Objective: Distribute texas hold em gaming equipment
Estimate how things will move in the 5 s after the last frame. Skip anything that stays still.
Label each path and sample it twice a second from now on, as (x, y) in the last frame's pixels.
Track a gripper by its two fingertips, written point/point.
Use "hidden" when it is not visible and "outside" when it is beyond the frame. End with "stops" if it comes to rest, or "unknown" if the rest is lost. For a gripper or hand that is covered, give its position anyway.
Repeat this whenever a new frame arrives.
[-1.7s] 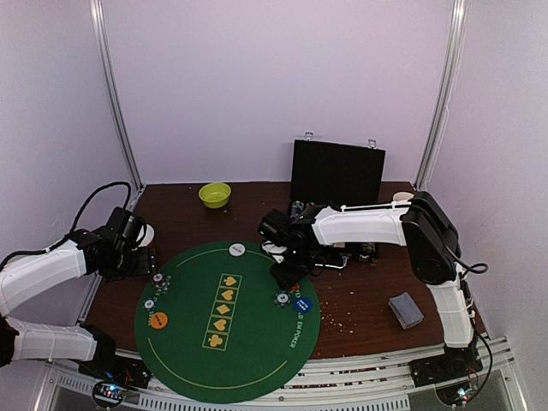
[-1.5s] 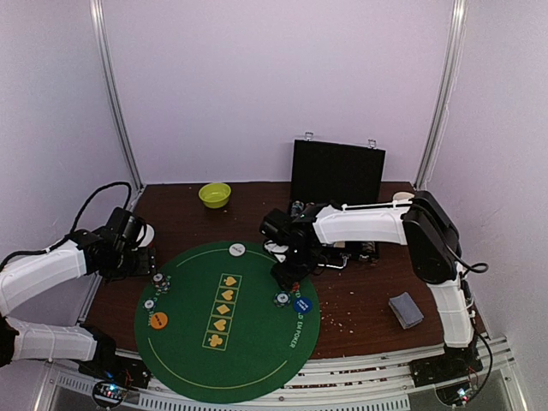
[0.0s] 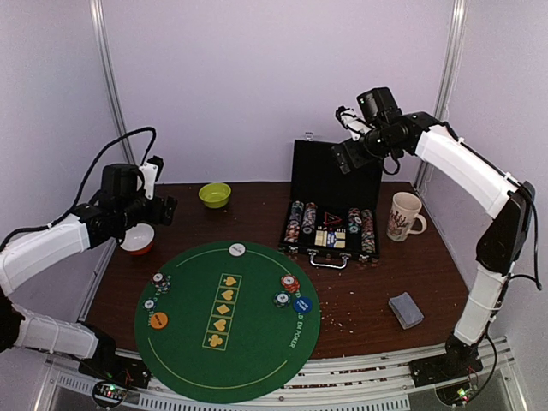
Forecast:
blue-backed card deck: (406, 310) (406, 310) (406, 310) (406, 310) (406, 310) (407, 310) (396, 308) (366, 301) (357, 299) (355, 298) (351, 295)
right gripper: (344, 173)/(334, 151) (378, 237)/(366, 225) (401, 297)/(388, 286) (405, 323)/(392, 308) (402, 323)/(390, 309) (404, 320)/(392, 308) (393, 316)/(383, 305) (361, 314)/(355, 299) (347, 316)/(346, 298) (351, 314)/(350, 296) (354, 312)/(352, 294)

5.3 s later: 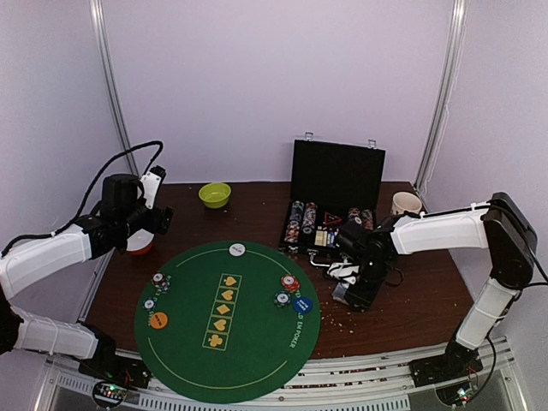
blue-backed card deck: (348, 294) (314, 256) (263, 247) (257, 249) (257, 251) (259, 245) (258, 246) (257, 247) (259, 244) (264, 242) (264, 241)
left gripper: (166, 230)/(172, 210) (180, 211)/(188, 195) (241, 235)/(241, 224) (248, 246)/(248, 231) (252, 248)/(252, 235) (252, 237)/(252, 232) (253, 234)/(253, 229) (254, 234)/(254, 228) (256, 233)/(256, 227) (259, 232)/(259, 224) (260, 235)/(260, 228)
right gripper: (353, 308)/(350, 292) (319, 267)/(314, 248) (270, 255)/(264, 239) (267, 256)/(259, 241) (267, 259)/(259, 242) (274, 257)/(264, 224) (267, 261)/(255, 224) (265, 260)/(253, 229) (267, 255)/(255, 227) (271, 253)/(258, 227) (271, 252)/(257, 226)

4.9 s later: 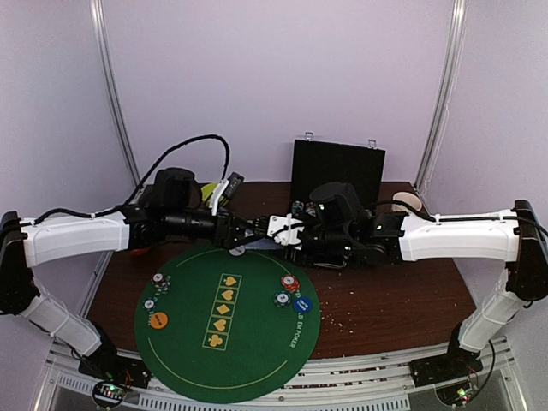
blue-backed card deck: (264, 241) (264, 240) (263, 239) (263, 236) (263, 235) (271, 232) (278, 229) (283, 229) (288, 229) stops
blue-backed playing card: hidden (261, 234) (259, 232) (258, 229) (258, 229) (250, 219) (241, 213) (218, 232) (195, 251) (184, 260) (178, 265)
left gripper: (261, 235)/(261, 228) (257, 233)/(257, 227) (254, 230)/(254, 226) (245, 226)/(245, 223) (243, 227)/(243, 223) (234, 219)/(234, 215) (223, 214)/(223, 211) (204, 231)/(205, 227) (185, 248)/(186, 244) (174, 257)/(175, 253) (167, 261)/(171, 258)
right gripper: (271, 253)/(257, 226) (271, 251)/(257, 224) (271, 251)/(256, 225) (271, 248)/(257, 223) (271, 248)/(257, 223) (276, 246)/(263, 218) (281, 245)/(270, 214) (281, 247)/(275, 217) (281, 248)/(280, 219) (282, 249)/(282, 221) (283, 251)/(283, 223)

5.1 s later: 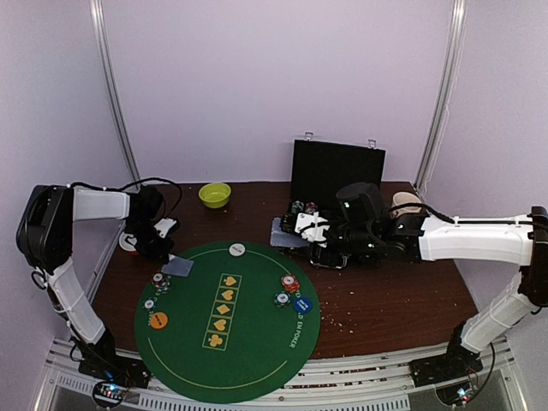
left gripper: (166, 262)/(170, 259) (211, 240)/(214, 236) (257, 218)/(259, 213) (273, 223)/(273, 217) (275, 222)/(275, 215) (281, 230)/(281, 223) (287, 231)/(287, 223) (282, 229)/(282, 223) (277, 227)/(277, 223) (272, 222)/(272, 218) (267, 221)/(267, 217)

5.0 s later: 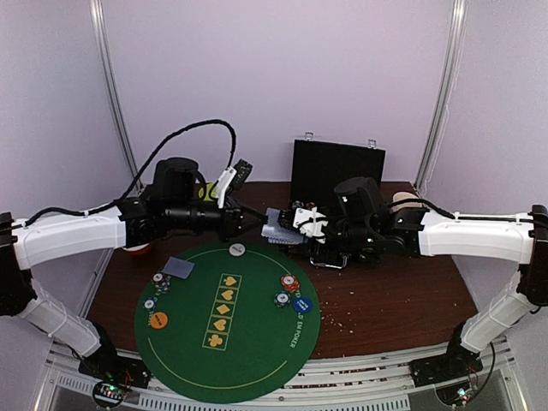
blue-backed card deck: (289, 231) (292, 229) (301, 225) (306, 225) (308, 229) (308, 232) (297, 234) (286, 236) stops
blue-backed playing card: (282, 224) (265, 220) (256, 262) (263, 316) (283, 338) stops
left gripper: (268, 221)/(268, 218) (248, 217)/(248, 213) (240, 258)/(240, 255) (249, 310)/(250, 306) (269, 331)/(270, 326) (277, 308)/(278, 302) (264, 232)/(265, 226) (280, 231)/(280, 223) (280, 231)/(280, 225) (271, 228)/(271, 224) (264, 226)/(264, 222)
right gripper: (281, 249)/(281, 219) (283, 248)/(283, 217) (292, 243)/(293, 212) (297, 242)/(298, 212) (300, 245)/(300, 216) (300, 248)/(299, 220) (290, 252)/(287, 223) (283, 252)/(275, 224) stops

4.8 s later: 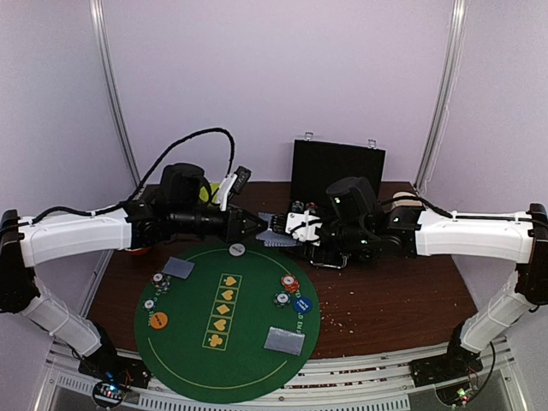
blue-backed playing card: (277, 228) (271, 226) (243, 205) (204, 234) (182, 255) (182, 262) (182, 258) (183, 256) (186, 256) stops
left gripper: (268, 227)/(268, 223) (260, 225)/(260, 221) (230, 204)/(230, 199) (194, 231)/(195, 227) (172, 252)/(175, 249) (173, 259)/(175, 256) (173, 256)/(176, 252) (175, 253)/(177, 249) (177, 253)/(180, 250) (176, 251)/(183, 248) (176, 247)/(184, 244)

